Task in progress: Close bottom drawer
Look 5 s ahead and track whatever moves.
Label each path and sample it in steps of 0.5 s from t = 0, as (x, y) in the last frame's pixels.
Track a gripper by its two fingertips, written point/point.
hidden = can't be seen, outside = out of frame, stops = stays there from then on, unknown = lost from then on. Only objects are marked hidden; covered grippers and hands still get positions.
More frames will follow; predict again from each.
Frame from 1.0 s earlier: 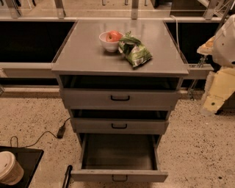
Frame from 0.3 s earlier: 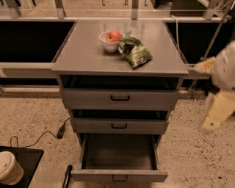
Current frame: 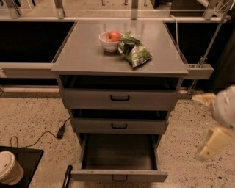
grey drawer with black handle: (120, 159) (120, 159) (120, 159) (120, 159) (120, 159) (120, 159) (120, 159) (120, 159) (120, 159) (120, 158) (120, 151)
robot gripper with yellow fingers: (192, 98)/(198, 159) (191, 136)/(192, 186) (186, 145)/(188, 187) (180, 148)/(181, 187) (165, 151)/(167, 187) (144, 161)/(141, 187) (138, 177)/(132, 187) (138, 178)/(132, 187) (141, 182)/(133, 187) (141, 178)/(131, 187) (141, 170)/(130, 187)

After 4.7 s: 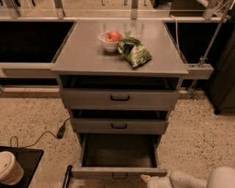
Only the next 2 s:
grey drawer with black handle: (120, 156) (120, 149) (120, 144) (119, 141) (119, 138)
robot gripper with yellow fingers: (141, 176)/(131, 187) (141, 167)/(130, 187) (140, 161)/(129, 184) (139, 157)/(127, 178) (139, 153)/(126, 172)

